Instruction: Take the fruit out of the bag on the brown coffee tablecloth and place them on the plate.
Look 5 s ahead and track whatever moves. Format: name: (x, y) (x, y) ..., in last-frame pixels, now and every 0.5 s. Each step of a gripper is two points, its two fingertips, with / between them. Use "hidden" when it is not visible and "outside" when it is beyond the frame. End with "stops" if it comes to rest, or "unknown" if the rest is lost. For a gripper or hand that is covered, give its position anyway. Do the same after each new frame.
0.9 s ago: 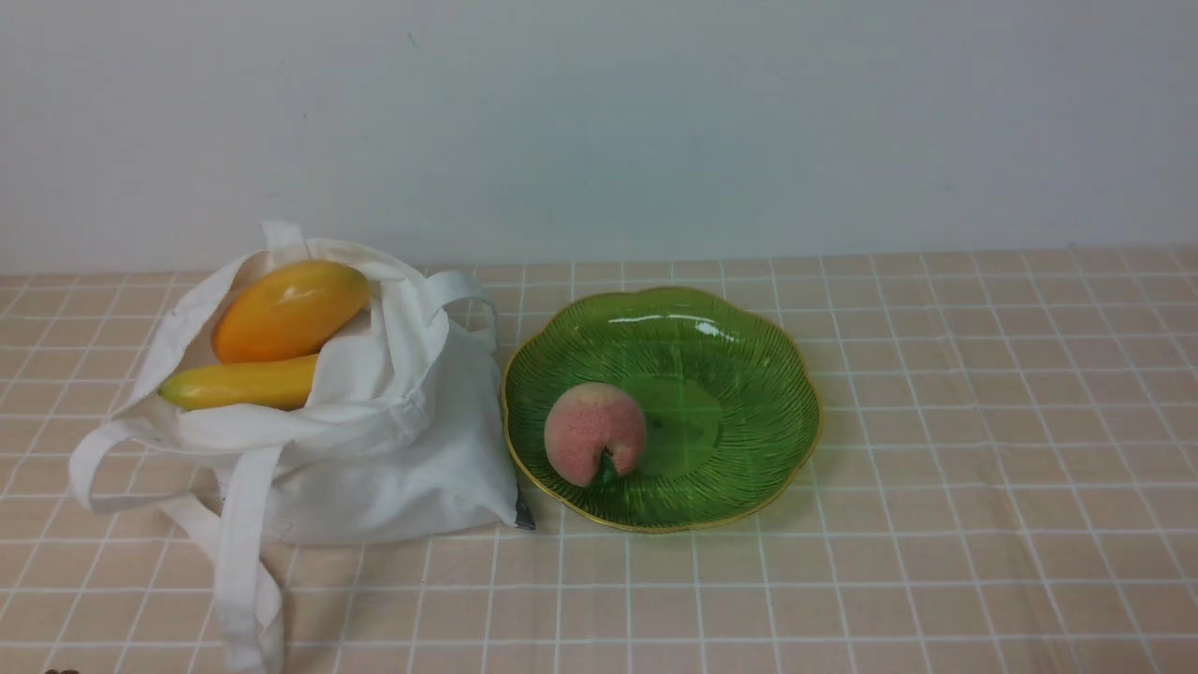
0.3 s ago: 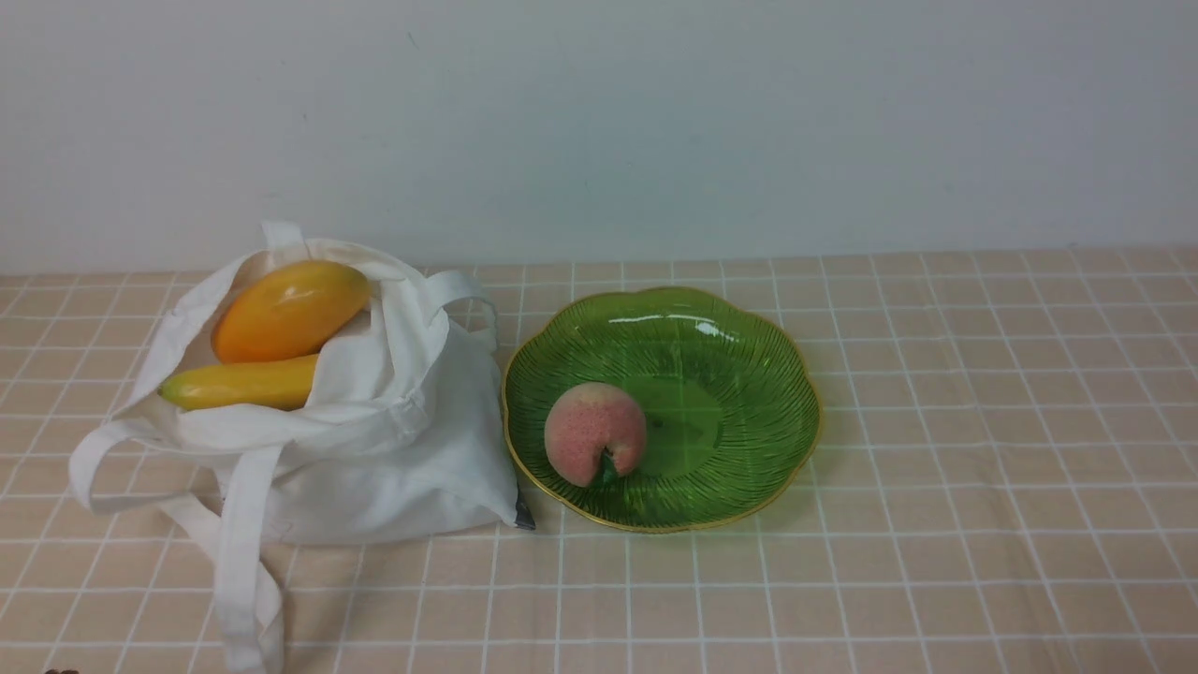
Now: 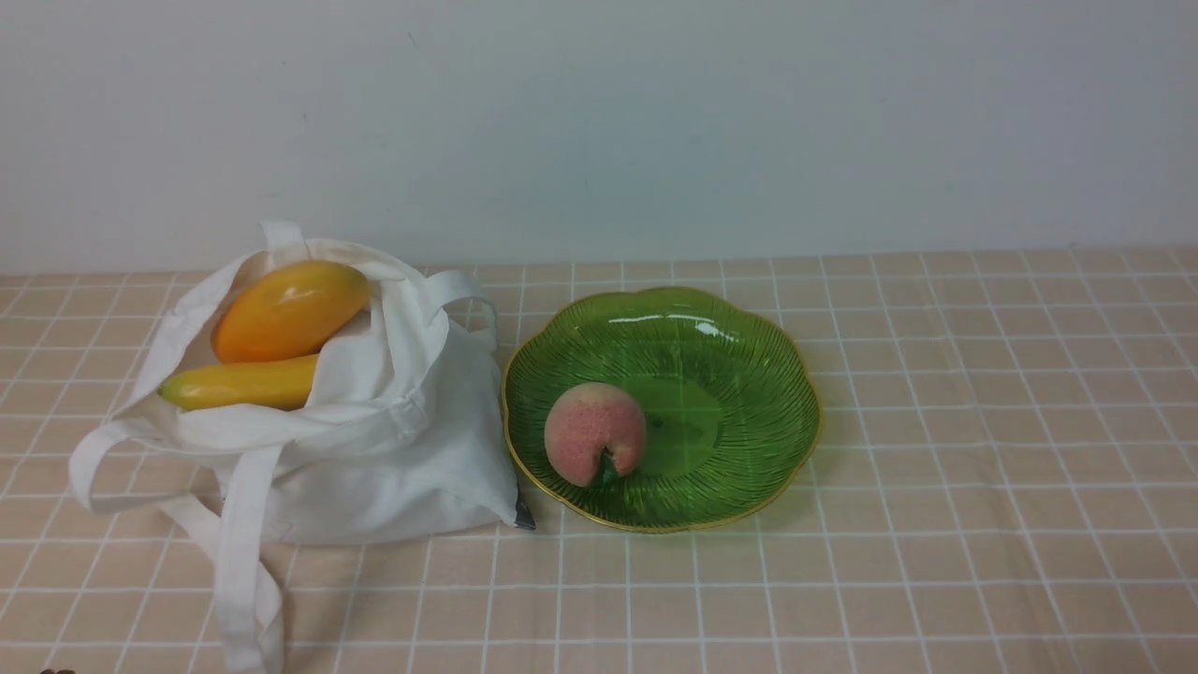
orange mango: (290, 311) (290, 311) (290, 311) (290, 311) (290, 311) (287, 313) (284, 315) (264, 307) (462, 213) (700, 354) (704, 393)
robot's left gripper: outside outside outside (62, 370)/(62, 370) (261, 223)/(284, 233) (267, 248)/(341, 282) (296, 267)/(353, 320) (277, 252)/(328, 290) (464, 165)/(528, 162) (689, 306)/(750, 310) (669, 318)/(752, 333)

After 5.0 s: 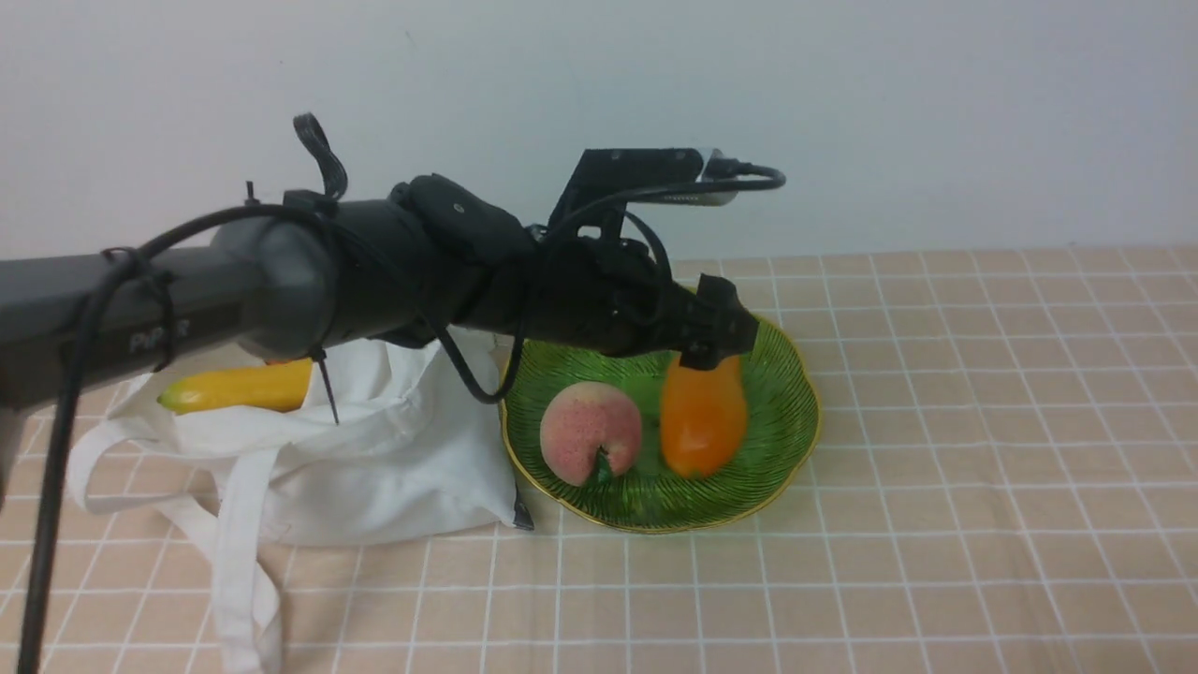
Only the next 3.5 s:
robot's left gripper: (669, 318)/(752, 333) (528, 52)/(529, 52) (161, 218)/(161, 218) (38, 328)/(38, 328) outside outside stops

